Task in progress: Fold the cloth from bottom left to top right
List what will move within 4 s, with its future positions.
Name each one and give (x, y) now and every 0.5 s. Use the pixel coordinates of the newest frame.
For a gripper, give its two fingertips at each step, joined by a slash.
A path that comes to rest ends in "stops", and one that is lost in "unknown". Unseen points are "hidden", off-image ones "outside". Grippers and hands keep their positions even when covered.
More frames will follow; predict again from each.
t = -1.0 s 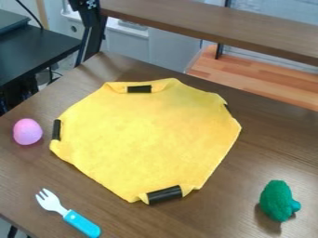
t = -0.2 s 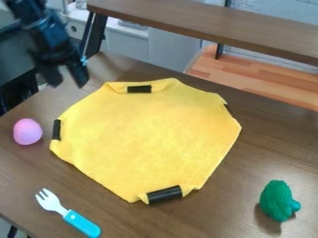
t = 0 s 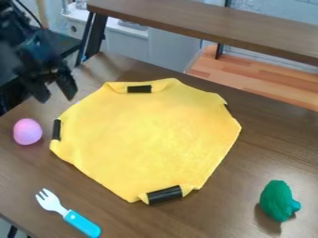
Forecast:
yellow cloth with black taped corners: (145, 135) (145, 135) (145, 135) (145, 135) (145, 136) (152, 138) (161, 136) (171, 132) (183, 126)
black robot gripper: (44, 101)/(72, 99) (45, 110)/(72, 106) (43, 118)/(69, 116) (45, 123)/(66, 125) (55, 129)/(60, 129) (70, 126)/(75, 124) (102, 110)/(107, 108) (146, 96)/(151, 94) (190, 87)/(194, 85)

